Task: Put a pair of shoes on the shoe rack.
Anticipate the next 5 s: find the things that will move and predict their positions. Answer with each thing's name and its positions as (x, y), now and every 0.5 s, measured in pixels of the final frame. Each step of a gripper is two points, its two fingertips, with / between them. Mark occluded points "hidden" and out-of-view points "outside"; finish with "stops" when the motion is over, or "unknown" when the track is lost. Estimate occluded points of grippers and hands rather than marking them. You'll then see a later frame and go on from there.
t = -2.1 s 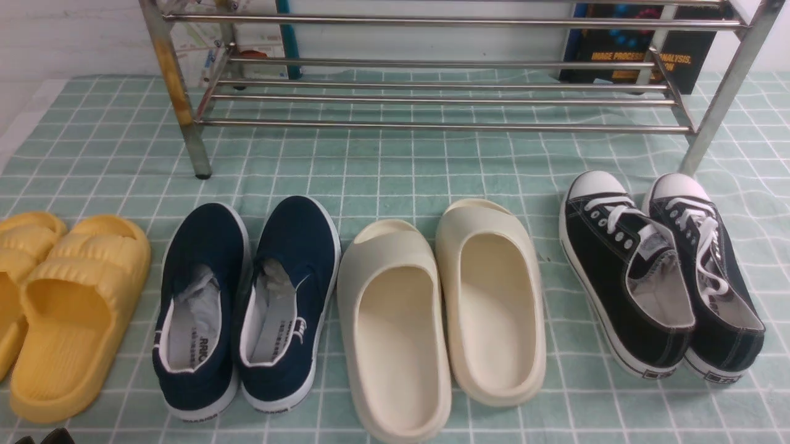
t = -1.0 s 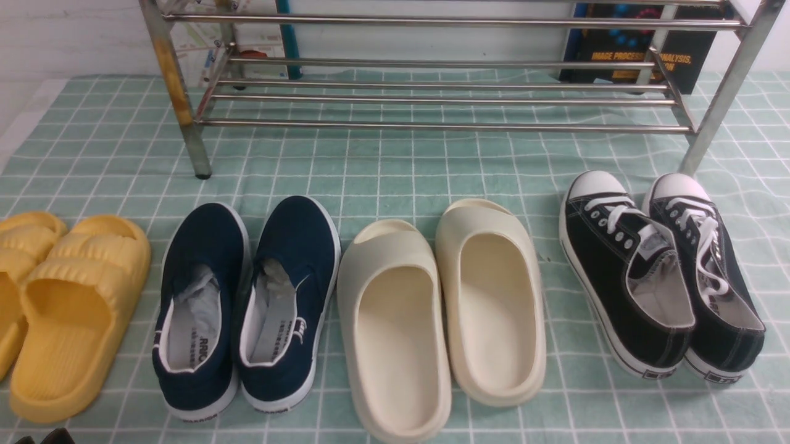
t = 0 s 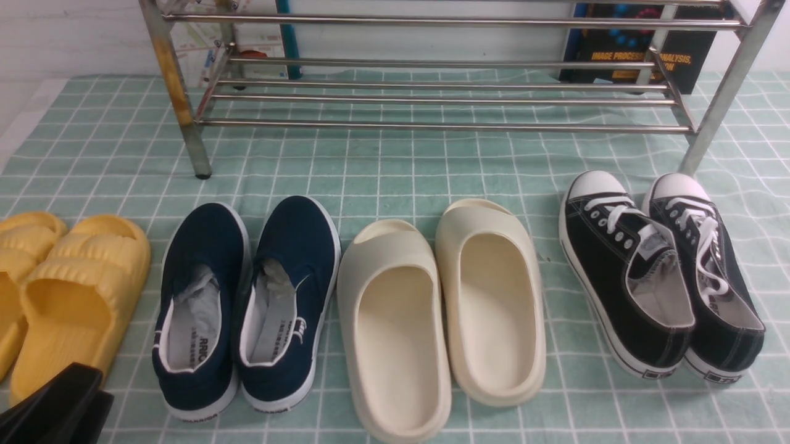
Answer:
navy slip-on shoe: (201, 310) (201, 310) (201, 310) (201, 310) (201, 310) (208, 258) (216, 194) (228, 134) (255, 89) (257, 83) (253, 92)
robot's left gripper: (83, 395)/(72, 373) (25, 334)/(23, 319) (48, 331)/(48, 331) (113, 358)/(124, 357) (153, 361)/(190, 353) (170, 353)/(174, 352) (174, 205)/(178, 204) (198, 141)/(201, 140) (235, 96)/(238, 95) (240, 90)/(244, 88) (209, 65)/(236, 57)

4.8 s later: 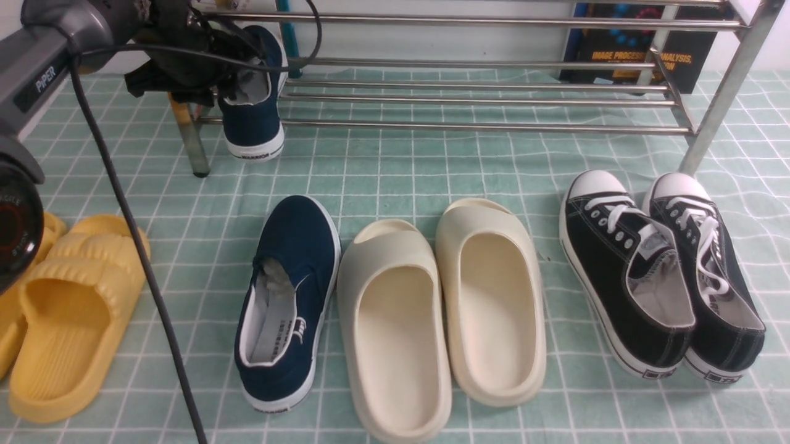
navy slip-on shoe: (288, 302) (288, 302) (288, 302) (288, 302) (288, 302) (288, 302) (288, 302) (288, 302) (308, 200) (324, 131) (333, 99)
robot's left gripper: (227, 90)/(248, 84) (169, 38)/(200, 33) (274, 134)/(274, 134) (252, 154)/(252, 154) (240, 145)/(256, 143) (160, 68)/(204, 62) (219, 317)/(263, 319) (241, 336)/(274, 334) (264, 284)/(265, 284) (288, 156)/(288, 156) (323, 121)/(323, 121)

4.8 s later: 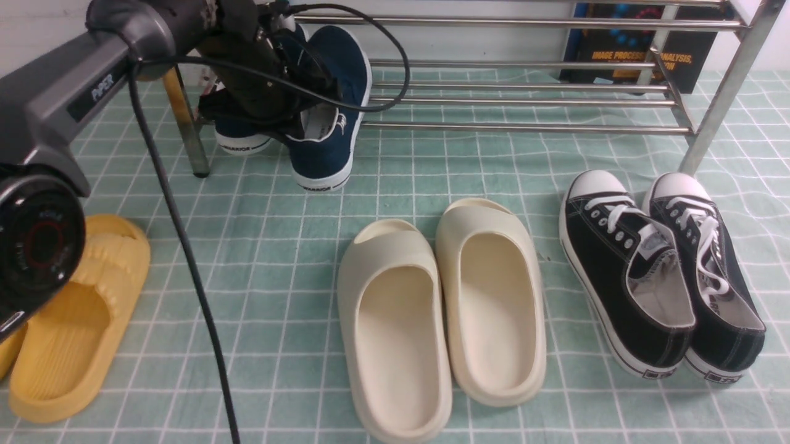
navy slip-on shoe: (330, 107) (340, 82) (337, 89) stops
robot's left gripper: (314, 135)/(314, 135) (328, 102)/(331, 101) (295, 86)/(320, 80) (317, 90)/(317, 90) outside (21, 197)/(21, 197) outside outside (5, 398)/(5, 398) (24, 423)/(24, 423) (32, 426)/(32, 426)

